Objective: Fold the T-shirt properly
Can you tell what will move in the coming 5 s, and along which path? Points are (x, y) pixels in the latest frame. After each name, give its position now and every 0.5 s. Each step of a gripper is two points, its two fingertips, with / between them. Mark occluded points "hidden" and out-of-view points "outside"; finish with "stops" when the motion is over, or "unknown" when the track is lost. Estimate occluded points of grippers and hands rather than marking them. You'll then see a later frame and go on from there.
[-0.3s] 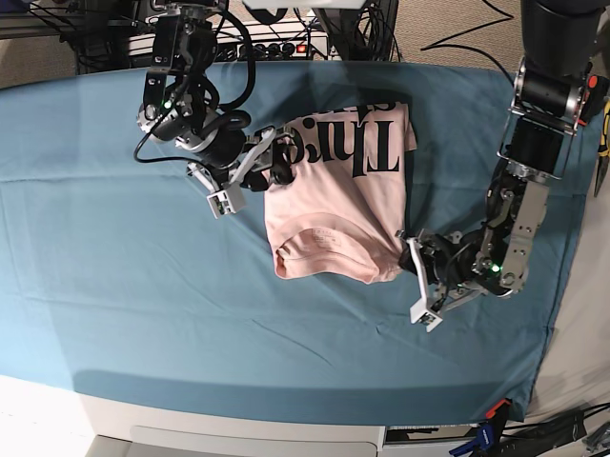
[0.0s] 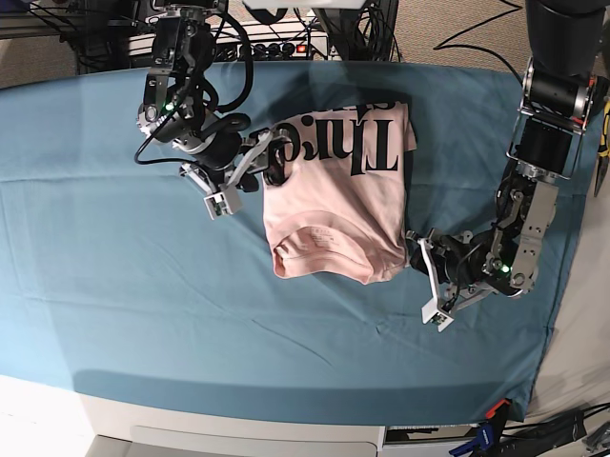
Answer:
robot's left gripper: (432, 276)/(413, 264) (436, 277)/(417, 265) (469, 266)/(464, 263) (496, 198)/(495, 197) (526, 130)/(525, 129) (469, 15)/(468, 15) outside outside outside (410, 1)/(409, 1) (387, 26)/(386, 26)
robot's right gripper: (282, 169)/(262, 176) (231, 179)/(210, 186) (152, 197)/(130, 202) (119, 140)/(99, 146) (96, 98)/(75, 105) (113, 40)/(93, 50) outside (180, 1)/outside (217, 7)/(204, 3) (222, 20)/(207, 18) (219, 28)/(204, 26)

